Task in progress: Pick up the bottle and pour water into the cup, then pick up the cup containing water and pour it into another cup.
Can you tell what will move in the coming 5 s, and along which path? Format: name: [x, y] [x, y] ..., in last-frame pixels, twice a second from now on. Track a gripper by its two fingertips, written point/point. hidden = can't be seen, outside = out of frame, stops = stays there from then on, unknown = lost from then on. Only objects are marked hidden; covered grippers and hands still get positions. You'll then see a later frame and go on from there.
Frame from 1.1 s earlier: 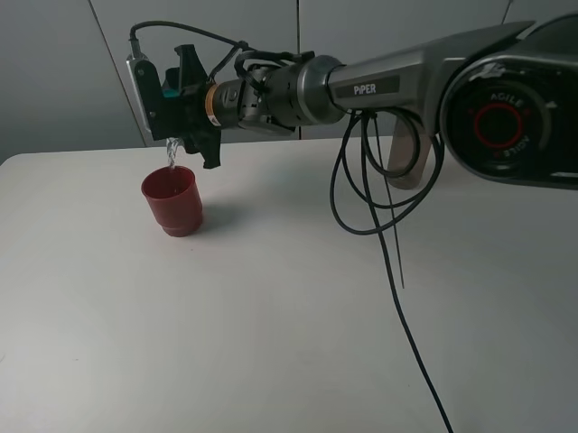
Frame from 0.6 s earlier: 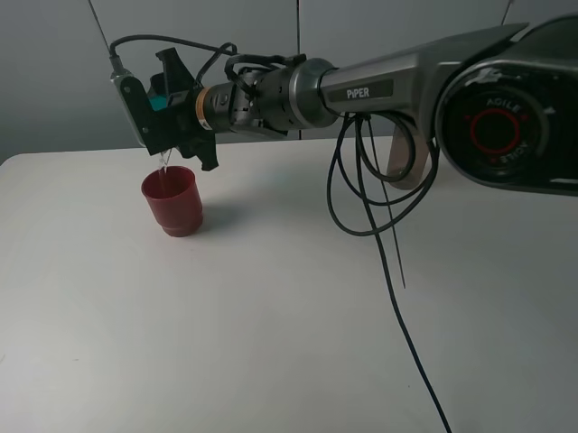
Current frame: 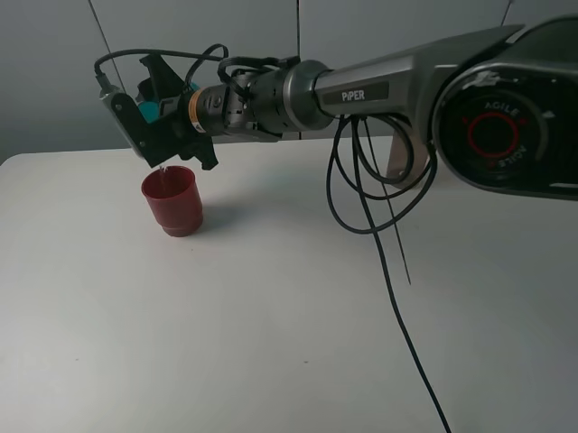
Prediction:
teal translucent cup: [171, 114] [166, 110] [162, 107] [165, 107] [188, 105] [227, 106] [270, 135] [306, 165] [327, 189] [333, 189] [333, 189]
black robot gripper: [170, 141]/[142, 93] [170, 137]/[135, 94] [169, 133]/[131, 96] [168, 133]/[135, 93] [172, 129]/[168, 81] [198, 115]/[225, 81] [240, 134]/[278, 113] [278, 162]/[315, 147] [300, 185]/[337, 170] [305, 184]/[343, 170] [334, 166]/[386, 143]

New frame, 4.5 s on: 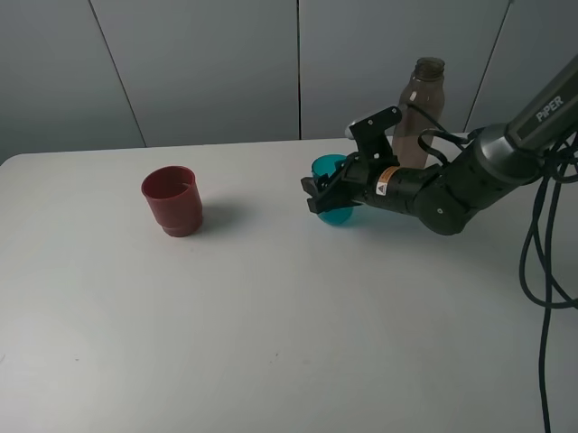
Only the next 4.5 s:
black robot gripper: [305, 184]/[343, 170] [335, 165]/[388, 142] [365, 145]/[433, 114] outside outside outside outside outside outside outside

